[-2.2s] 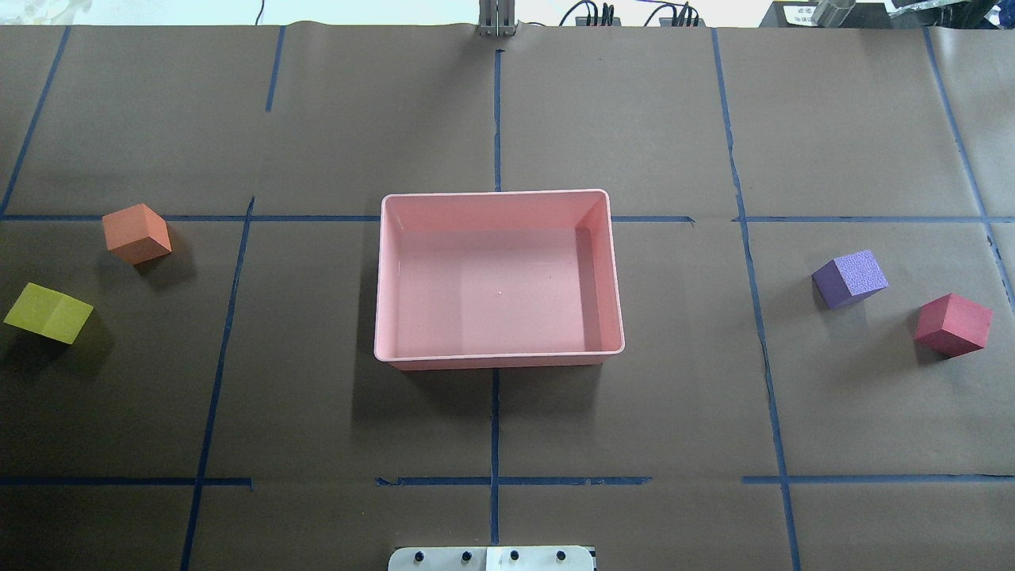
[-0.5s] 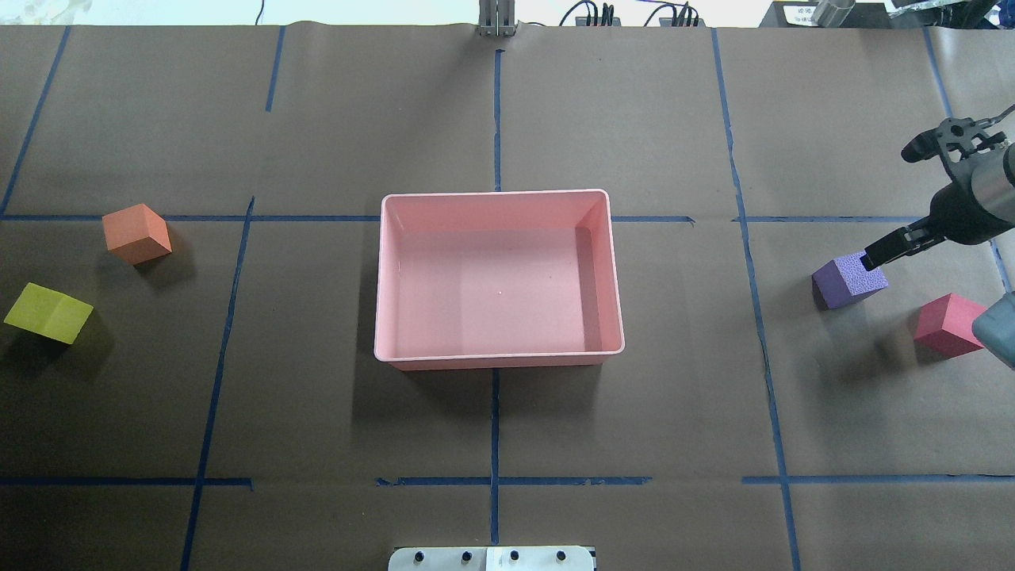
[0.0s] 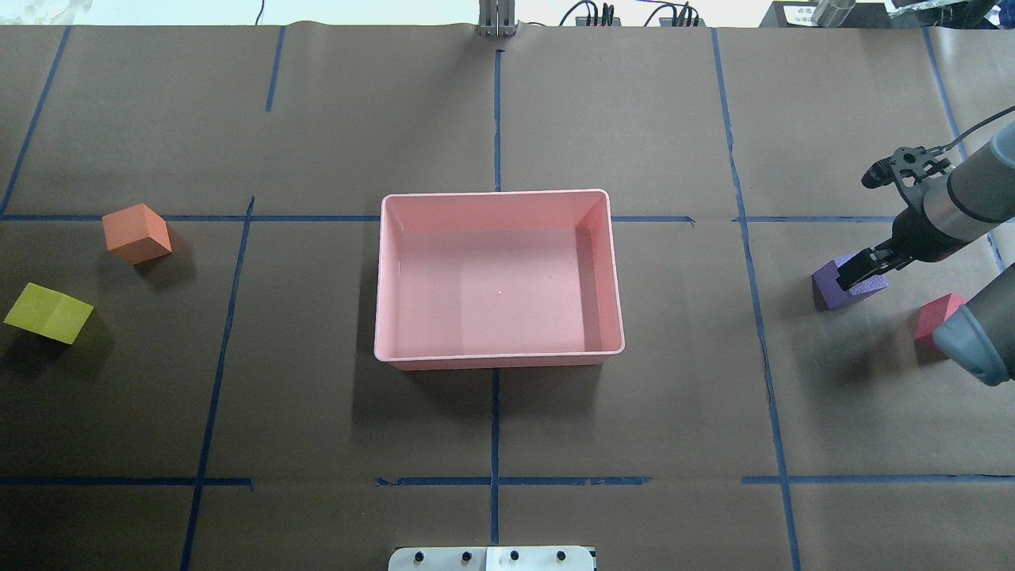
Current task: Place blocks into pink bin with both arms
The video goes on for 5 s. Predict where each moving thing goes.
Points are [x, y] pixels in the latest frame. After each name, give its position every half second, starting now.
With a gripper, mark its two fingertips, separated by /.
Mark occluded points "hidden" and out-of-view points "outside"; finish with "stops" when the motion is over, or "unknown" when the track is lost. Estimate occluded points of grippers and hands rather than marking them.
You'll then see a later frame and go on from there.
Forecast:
purple block: [850, 279] [850, 279] [841, 278] [788, 239] [684, 211] [546, 239] [533, 243] stops
robot's left gripper: outside outside outside outside outside outside outside outside outside [47, 226]/[107, 213] [97, 237]/[156, 221]
robot's right gripper: [841, 285]/[890, 266] [825, 294]/[873, 275] [818, 286]/[849, 273] [762, 245]/[797, 236] [655, 213]/[696, 212] [526, 237]/[570, 243] [487, 236]/[552, 247] [527, 211]/[593, 218] [641, 171]/[705, 166] [795, 144]/[851, 124] [913, 150]/[962, 123]

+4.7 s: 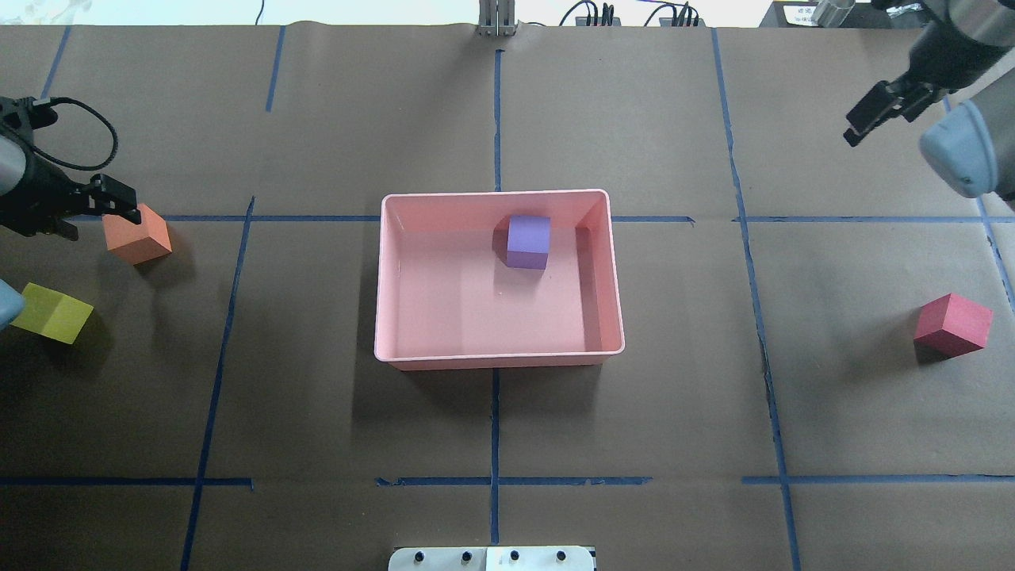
orange block: [136, 233] [136, 233] [135, 234] [157, 225] [227, 197] [297, 168] [350, 233] [403, 299] [420, 320] stops
robot's left gripper: [76, 233]/[135, 218] [100, 239]/[158, 224] [107, 246]/[163, 232] [128, 236]/[165, 228] [179, 176]/[217, 168] [282, 173]/[325, 165] [389, 256]/[436, 249] [401, 286]/[466, 281] stops
robot's right gripper: [848, 143]/[902, 120] [922, 153]/[971, 126] [929, 161]/[978, 133] [934, 168]/[983, 140] [966, 209]/outside [997, 252]/outside [999, 268]/outside [992, 291]/outside [972, 328]/[994, 281] [962, 351]/[981, 306] [957, 364]/[974, 321]

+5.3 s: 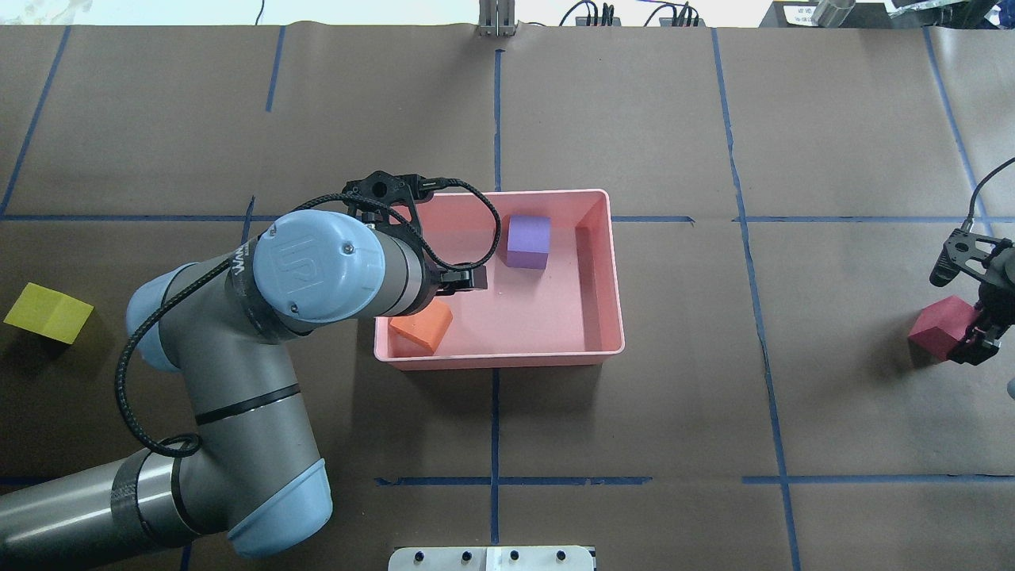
red block: [945, 327] [913, 301] [851, 276] [762, 259] [630, 272] [540, 299] [512, 297] stops
robot's left gripper: [401, 287]/[467, 282] [399, 287]/[466, 282] [358, 267]/[424, 277] [248, 220]/[310, 244] [95, 180]/[152, 211] outside/[48, 232] outside/[14, 263] outside/[17, 278] [10, 289]/[62, 307] [11, 298]/[64, 317] [6, 299]/[60, 317]
robot's right gripper: [954, 359]/[967, 327] [914, 331]/[933, 306] [854, 302]/[883, 286] [740, 286]/[777, 282] [589, 289]/[633, 292] [510, 327]/[569, 334] [520, 316]/[589, 322] [552, 308]/[621, 311] [559, 308]/[628, 312] stops

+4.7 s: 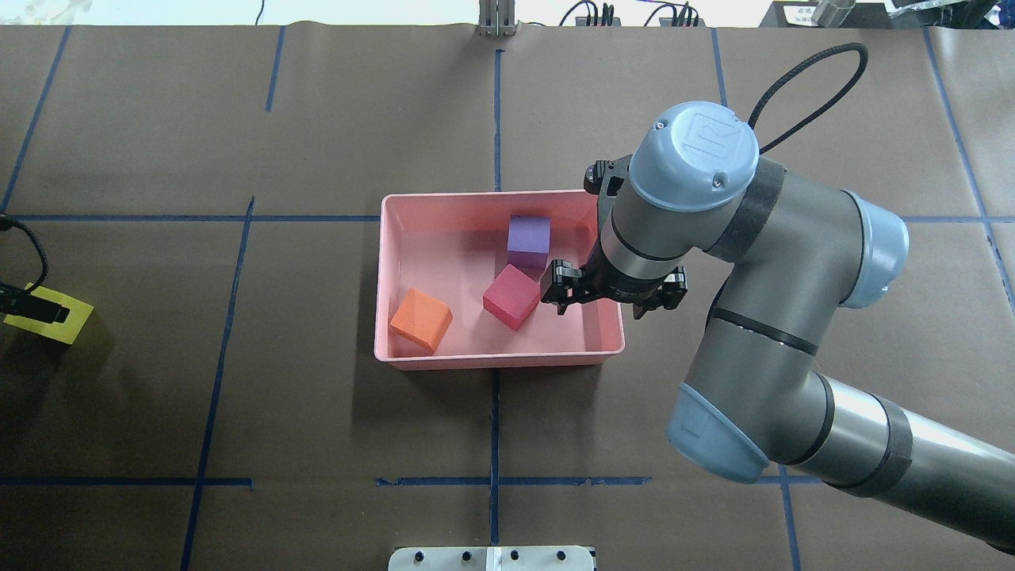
yellow block: [49, 312] [49, 312] [49, 312] [56, 311] [83, 273] [160, 198] [295, 232] [430, 265] [426, 264] stops
robot's left gripper: [8, 296]/[62, 315] [8, 302]/[62, 321] [22, 312]/[74, 330] [43, 311]/[77, 323] [75, 272]/[107, 284] [146, 209]/[184, 218] [307, 229]/[348, 231] [396, 236]/[454, 234] [341, 234]/[408, 238] [172, 193]/[235, 216] outside/[7, 184]
robot's right gripper: [563, 310]/[632, 313] [566, 311]/[635, 314] [569, 311]/[638, 315] [569, 311]/[638, 314] [582, 288]/[652, 290] [663, 254]/[730, 247] [802, 240]/[863, 219] [881, 245]/[937, 218] [904, 252]/[959, 224] [1007, 268]/outside outside

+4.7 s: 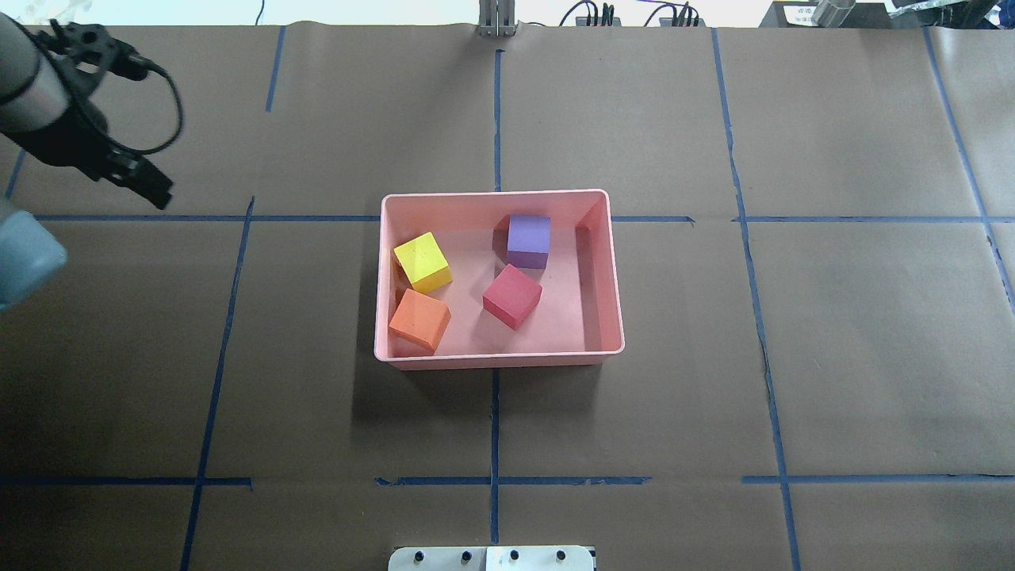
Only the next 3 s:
robot's left gripper: [100, 175]/[161, 202] outside outside outside outside outside outside

